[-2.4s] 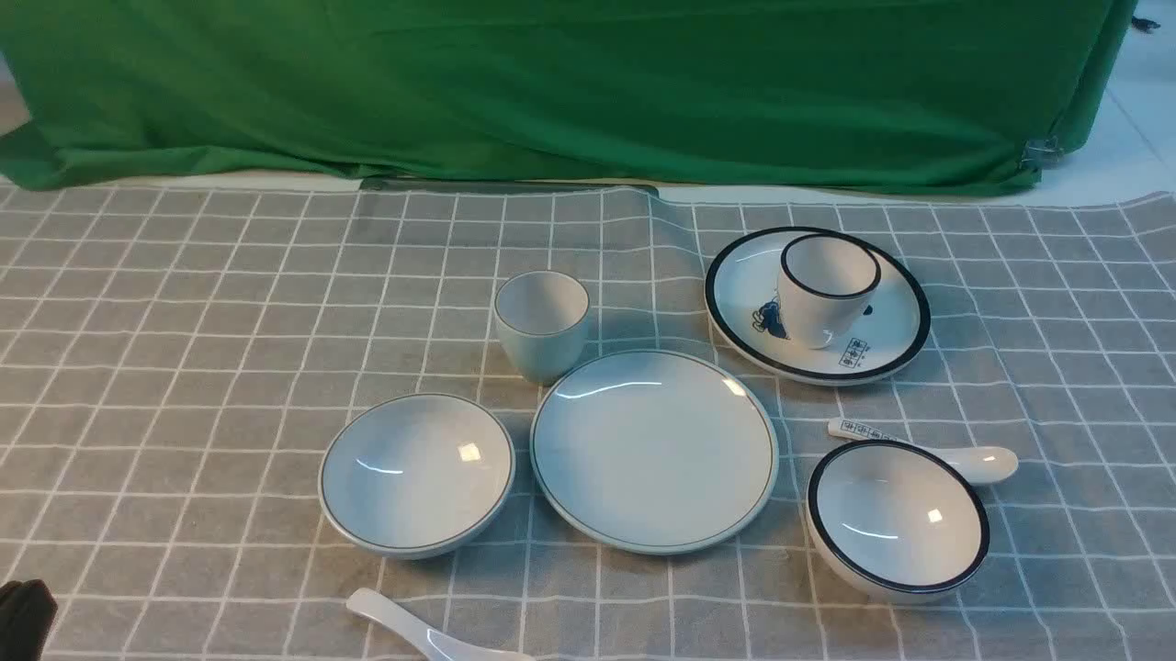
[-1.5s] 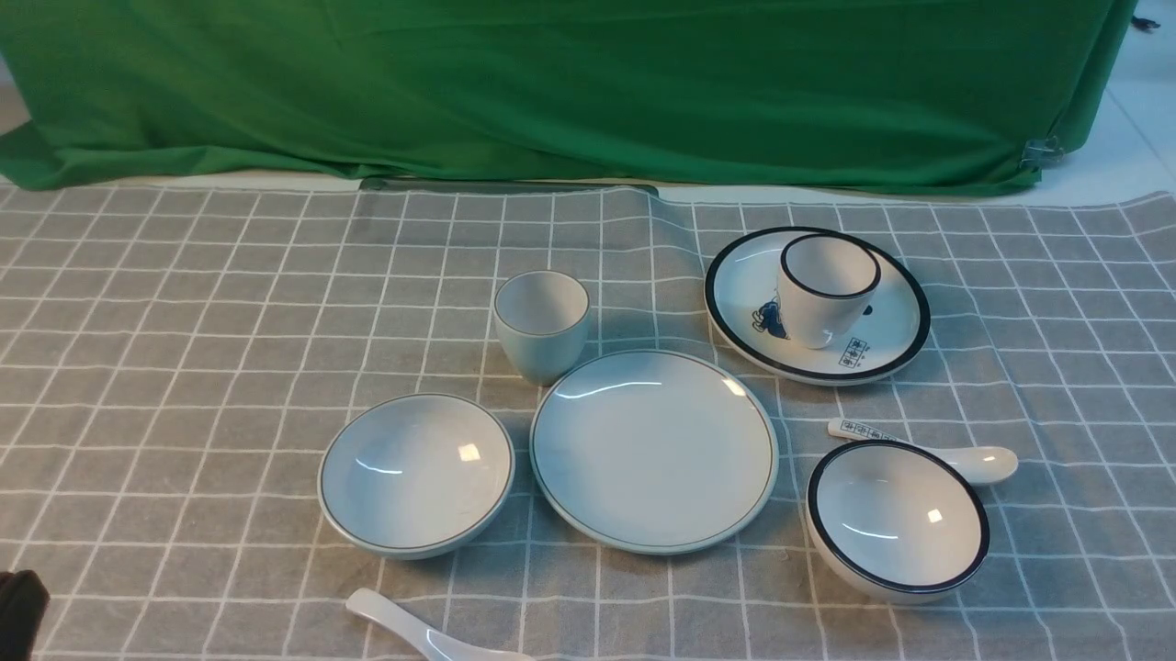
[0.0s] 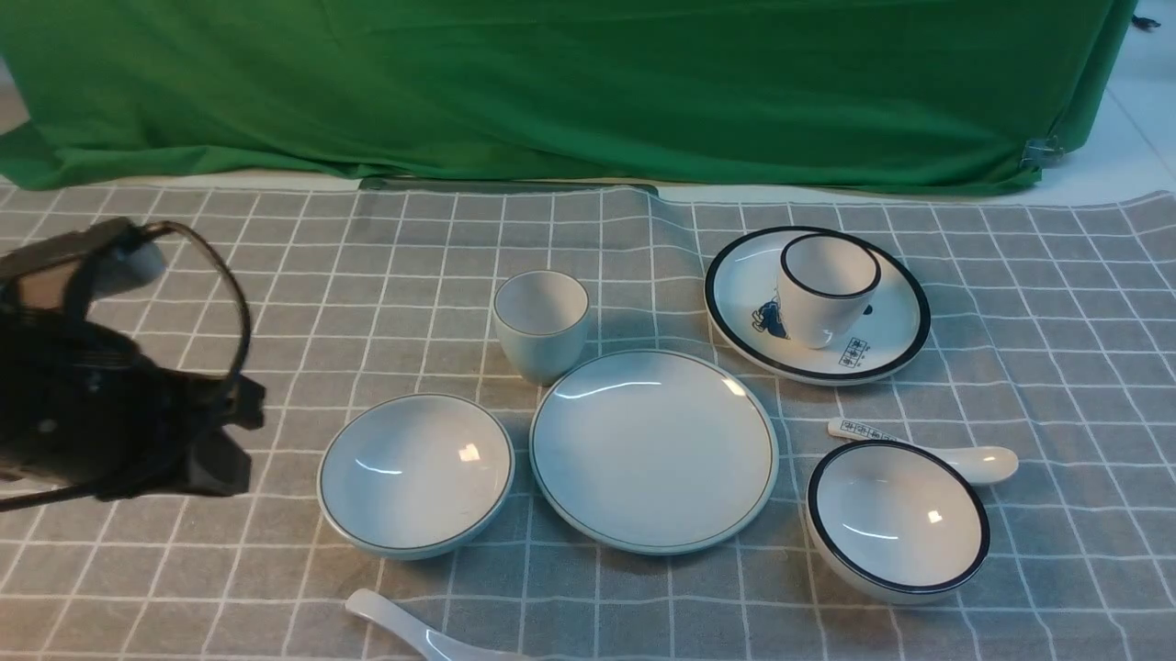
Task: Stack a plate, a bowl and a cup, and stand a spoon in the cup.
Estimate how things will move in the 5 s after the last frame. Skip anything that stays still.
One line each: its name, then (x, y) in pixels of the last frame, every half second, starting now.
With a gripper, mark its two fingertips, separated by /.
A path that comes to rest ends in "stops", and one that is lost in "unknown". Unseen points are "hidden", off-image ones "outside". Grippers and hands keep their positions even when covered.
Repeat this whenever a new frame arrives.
pale bowl with thin rim: (417, 476) (417, 476) (417, 476) (510, 422) (645, 347) (650, 397) (653, 418) stops
plain pale cup: (542, 325) (542, 325) (542, 325) hidden (542, 325) hidden (542, 325) (542, 325) (542, 325) (529, 300) (579, 297)
robot's left gripper: (240, 474)/(240, 474) (317, 445)/(329, 445) (317, 469)/(383, 470) (373, 424)/(378, 424) (565, 343)/(569, 343) (580, 399)/(584, 398) (582, 418)/(594, 415) (528, 298)/(584, 287) (470, 269)/(517, 265) (482, 324)/(511, 322) (548, 230)/(552, 230)
robot's right gripper: outside (1062, 564)/(1066, 562) (1047, 538)/(1050, 536) (1046, 533)/(1049, 531) (1040, 518)/(1043, 517) stops

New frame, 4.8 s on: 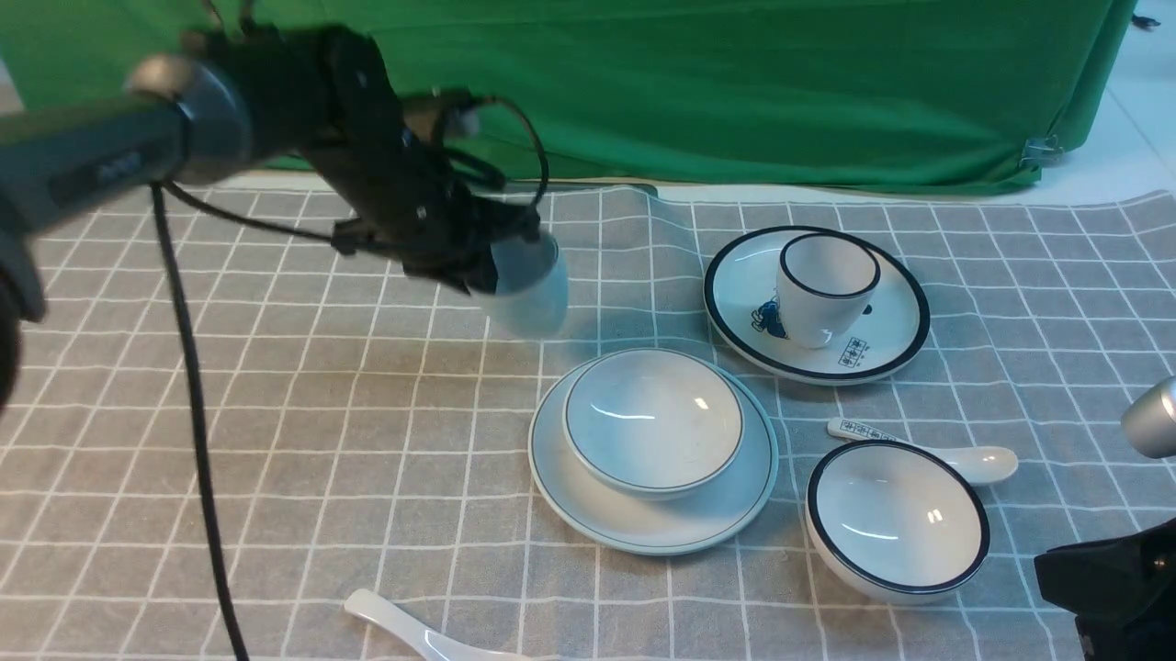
plain pale cup: (522, 285) (640, 325) (657, 392) stops
plain white ceramic spoon: (437, 635) (437, 635) (437, 635) (437, 635) (437, 635) (437, 635) (433, 641) (430, 622) (480, 453) (587, 277) (648, 310)
robot's left gripper: (481, 268)/(485, 268) (614, 347)/(618, 349) (619, 374)/(624, 375) (586, 347)/(634, 362) (378, 416)/(380, 416) (363, 596)/(417, 576) (345, 629)/(431, 595) (359, 616)/(367, 614) (397, 346)/(404, 344) (592, 137)/(600, 138) (627, 188)/(634, 190)

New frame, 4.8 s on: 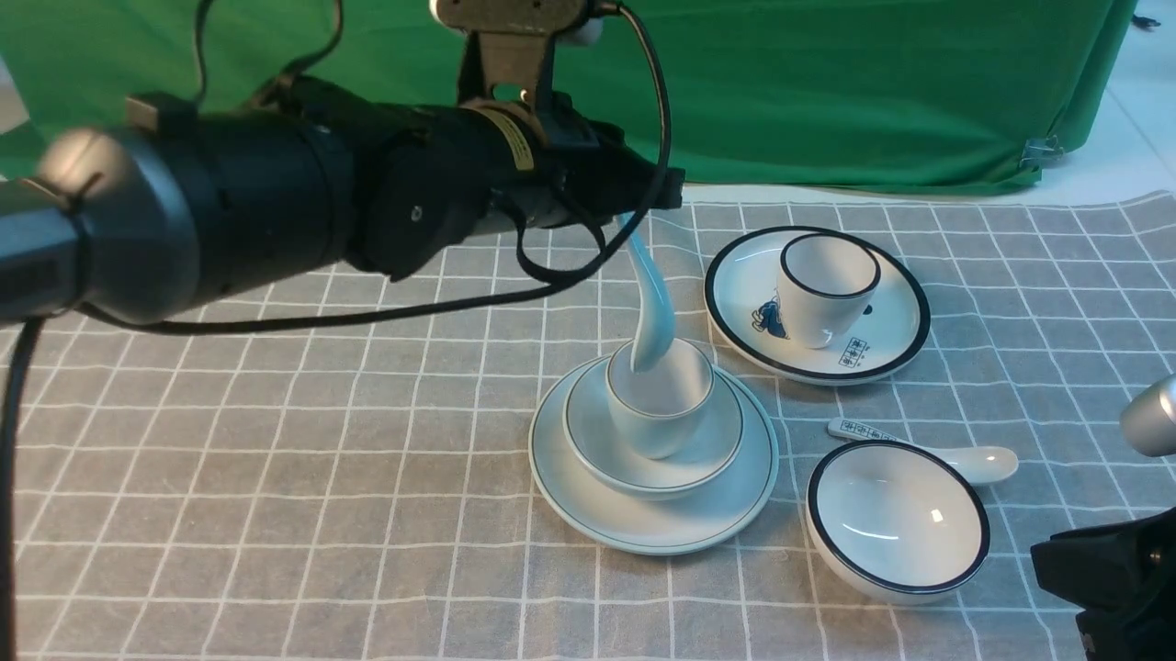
plain white ceramic spoon: (647, 297) (650, 330) stops
robot's left gripper: (615, 169)/(623, 170) (629, 232)/(636, 234) (587, 217)/(645, 234) (343, 128)/(345, 129) (201, 456)/(202, 456) (200, 444)/(202, 445) (70, 488)/(72, 488) (42, 593)/(44, 593) (49, 600)/(53, 600) stops
robot's right gripper: (1033, 506)/(1051, 497) (1031, 507)/(1053, 497) (1034, 502)/(1055, 492) outside outside outside outside outside outside outside outside

